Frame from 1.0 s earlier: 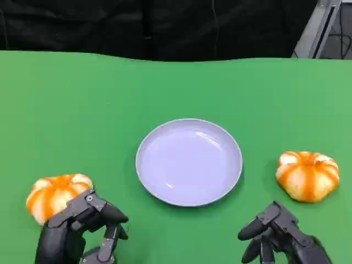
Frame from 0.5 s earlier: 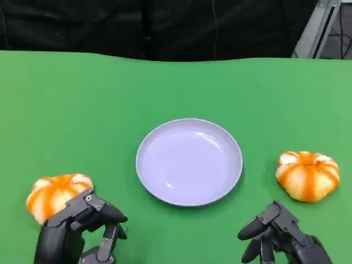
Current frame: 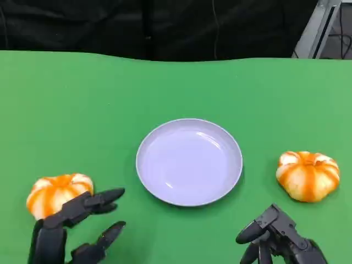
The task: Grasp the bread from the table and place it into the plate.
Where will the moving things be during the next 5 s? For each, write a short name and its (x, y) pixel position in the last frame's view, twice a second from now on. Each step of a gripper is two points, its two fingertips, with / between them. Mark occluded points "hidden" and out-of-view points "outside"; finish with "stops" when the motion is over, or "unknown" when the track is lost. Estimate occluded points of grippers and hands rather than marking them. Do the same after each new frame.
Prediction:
orange-striped bread ring: (60, 199) (60, 199) (62, 199) (72, 188) (93, 166) (149, 146) (187, 129) (193, 135) (191, 141) (186, 160) (177, 164)
left gripper: (125, 223)/(124, 190) (93, 222)/(85, 164) (75, 228)/(65, 168) (76, 212)/(71, 172) (93, 190)/(93, 157) (144, 171)/(149, 136) (181, 152)/(188, 120) (184, 150)/(195, 129) (181, 156)/(193, 139) (184, 175)/(185, 157) (177, 171)/(185, 123)
right gripper: (262, 242)/(236, 240) (259, 240)/(233, 240) (259, 239)/(232, 239) (258, 238)/(231, 238) (258, 238)/(230, 238) (256, 238)/(229, 238) (255, 238)/(227, 238) stops

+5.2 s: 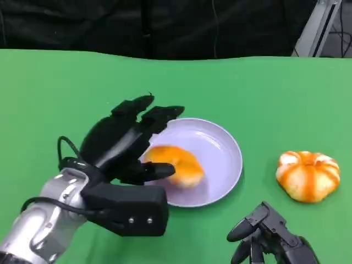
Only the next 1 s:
orange-striped bread ring: (173, 166) (169, 173) (164, 180)
left gripper: (175, 170)/(184, 109) (153, 178)/(158, 117) (132, 186)/(133, 124)

